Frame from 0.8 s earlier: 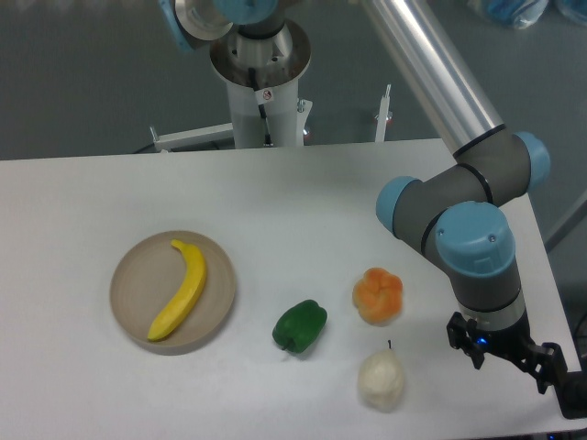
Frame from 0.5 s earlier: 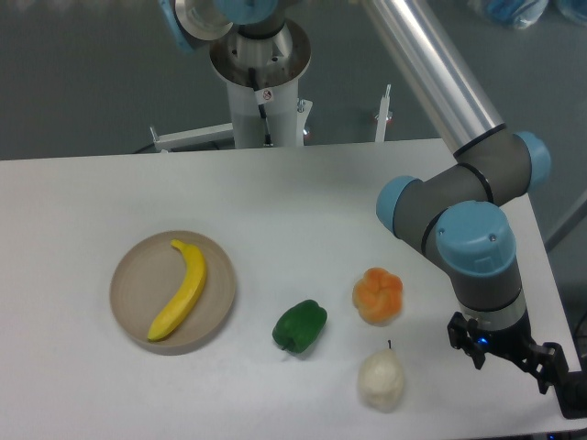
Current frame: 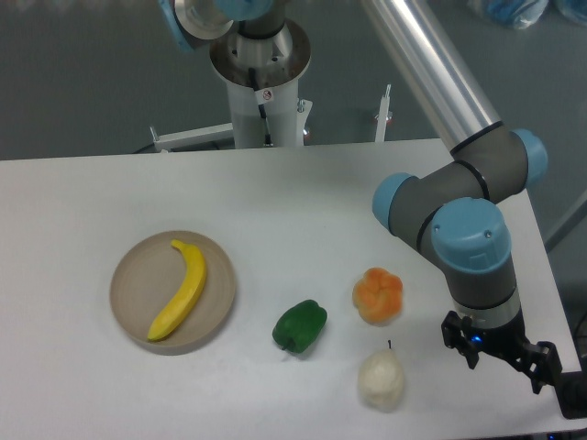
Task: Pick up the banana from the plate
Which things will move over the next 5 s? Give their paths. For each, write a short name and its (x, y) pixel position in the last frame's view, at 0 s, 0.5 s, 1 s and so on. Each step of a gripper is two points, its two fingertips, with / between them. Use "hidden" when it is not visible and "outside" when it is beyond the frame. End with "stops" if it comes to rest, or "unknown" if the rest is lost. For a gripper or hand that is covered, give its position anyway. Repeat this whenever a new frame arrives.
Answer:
yellow banana: (183, 291) (183, 291) (183, 291) (183, 291) (183, 291) (183, 291) (183, 292) (182, 293) (194, 294) (263, 295) (360, 302)
gripper: (537, 388)/(477, 366) (479, 358)/(420, 337) (346, 291)/(288, 279) (230, 268)/(179, 255) (213, 283)/(167, 271) (215, 289)/(170, 277) (206, 292)/(176, 284) (201, 291)/(183, 286) (199, 291)/(182, 286) (275, 290)/(255, 285) (388, 296)/(368, 291)

